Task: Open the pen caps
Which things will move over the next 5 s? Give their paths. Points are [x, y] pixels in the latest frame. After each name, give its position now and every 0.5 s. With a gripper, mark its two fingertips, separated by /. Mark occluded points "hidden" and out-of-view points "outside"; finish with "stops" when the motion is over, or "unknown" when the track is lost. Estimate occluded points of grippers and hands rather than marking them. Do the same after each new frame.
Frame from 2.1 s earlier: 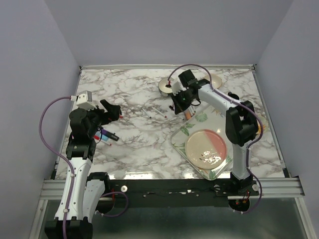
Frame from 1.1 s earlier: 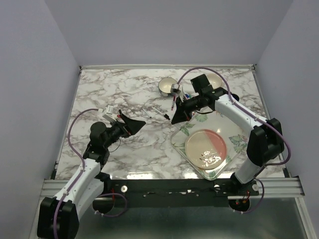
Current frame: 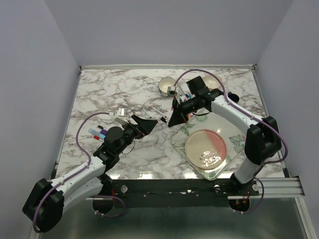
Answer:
black pen cap: [163, 120] [163, 121] [163, 121] [163, 121] hidden hidden hidden hidden hidden hidden [118, 118]
robot's left gripper: [149, 124]/[157, 120] [149, 122]/[158, 118] [154, 122]/[162, 117] [162, 121]/[166, 118] [164, 118]/[165, 118] [163, 117]/[164, 116] [146, 111]/[147, 110] [122, 110]/[123, 109] [114, 125]/[115, 124] [115, 119]/[116, 118] [115, 116]/[117, 114]
robot's right gripper: [168, 125]/[168, 125] [168, 125]/[168, 125] [168, 126]/[168, 126] [168, 126]/[168, 126] [167, 127]/[168, 125] [165, 129]/[165, 129] [158, 126]/[158, 126] [163, 131]/[163, 131] stops

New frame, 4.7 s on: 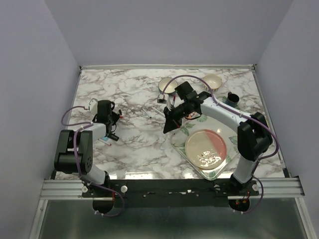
white pen with black tip: [167, 129] [167, 129] [167, 127] [162, 120] [155, 114] [154, 115] stops
robot's left gripper: [116, 116]/[117, 114] [115, 117]/[117, 114] [110, 116]/[117, 108] [109, 104]/[120, 96] [109, 112]/[122, 108] stops
robot's right gripper: [164, 131]/[164, 131] [164, 132]/[164, 132] [166, 129]/[166, 129] [161, 120]/[161, 120] [154, 111]/[155, 111] [155, 113]/[156, 112] [160, 112]/[162, 109] [174, 116]/[177, 113] [186, 109]/[190, 107] [189, 101]/[191, 100] [191, 102]/[193, 101]

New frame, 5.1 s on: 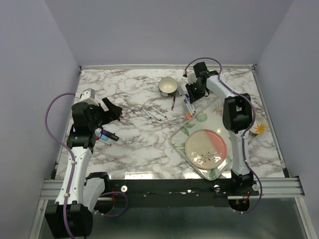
white pen with green tip: [185, 94] [186, 95] [187, 96] [188, 98] [187, 100] [187, 101] [184, 122] [178, 131] [177, 133] stops
green pen cap: hidden hidden hidden hidden hidden [180, 93] [177, 112] [171, 122] [169, 124] stops
robot's left gripper: [108, 112]/[121, 108] [108, 112]/[121, 108] [108, 112]/[121, 108] [108, 112]/[121, 108] [109, 112]/[122, 108] [119, 111]/[130, 109] [139, 117]/[146, 117] [150, 121]/[158, 119] [151, 121]/[161, 116] stops
robot's right gripper: [191, 103]/[193, 102] [191, 104]/[193, 103] [191, 105]/[192, 104] [191, 104]/[192, 104] [192, 101]/[193, 101] [187, 99]/[188, 99] [182, 121]/[182, 121] [176, 130]/[176, 129] [175, 131]/[175, 130] stops

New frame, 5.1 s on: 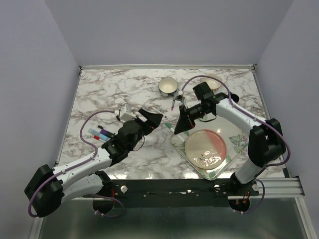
white pen with green tip: [177, 134] [177, 134] [177, 134] [177, 134] [176, 134] [174, 135] [169, 134] [167, 134] [169, 134] stops
green pen cap: [168, 125] [168, 125] hidden hidden hidden hidden hidden hidden hidden hidden [116, 120]
robot's left gripper: [152, 121]/[162, 114] [156, 121]/[165, 114] [165, 123]/[171, 118] [170, 122]/[170, 121] [169, 121]/[170, 120] [168, 118]/[169, 118] [161, 116]/[162, 116] [136, 107]/[136, 107] [116, 119]/[116, 118] [112, 121]/[114, 119] [110, 121]/[115, 113]
robot's right gripper: [174, 132]/[174, 132] [174, 132]/[174, 132] [174, 133]/[174, 132] [174, 132]/[174, 131] [174, 133]/[174, 130] [172, 134]/[172, 134] [167, 133]/[167, 133] [166, 135]/[166, 135] [169, 135]/[169, 135] stops

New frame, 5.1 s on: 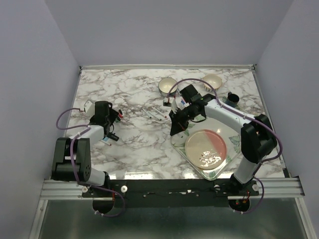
white pen with green tip: [171, 133] [170, 117] [167, 116] [164, 114] stops
robot's left gripper: [109, 120]/[115, 111] [109, 97]/[121, 90] [105, 106]/[119, 103] stops
robot's right gripper: [172, 133]/[172, 133] [169, 117]/[170, 117] [160, 108]/[161, 107] [161, 114]/[162, 112] [161, 115]/[164, 111] [170, 117]/[173, 113] [186, 115]/[190, 111] [186, 117]/[189, 114] [186, 117]/[190, 114] [186, 117]/[189, 114] [185, 117]/[187, 115]

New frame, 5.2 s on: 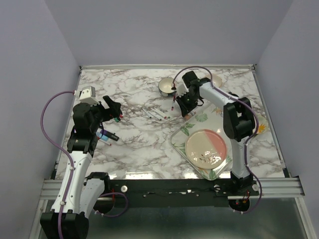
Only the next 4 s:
highlighter with orange cap: [184, 112] [182, 115] [178, 121] [172, 123] [171, 123] [171, 123] [171, 122] [161, 122] [159, 130]
robot's left gripper: [104, 107]/[119, 103] [108, 106]/[122, 104] [130, 116]/[139, 112] [152, 120]/[161, 117] [165, 120]/[172, 117] [168, 121]/[174, 117] [172, 118]/[174, 117] [163, 118]/[164, 118] [160, 128]/[161, 128]
robot's right gripper: [183, 116]/[186, 114] [184, 120]/[186, 118] [180, 128]/[181, 126] [176, 129]/[177, 127] [175, 129]/[175, 127] [175, 127]/[175, 125] [174, 126]/[175, 124] [175, 131]/[175, 127] [176, 134]/[175, 129]

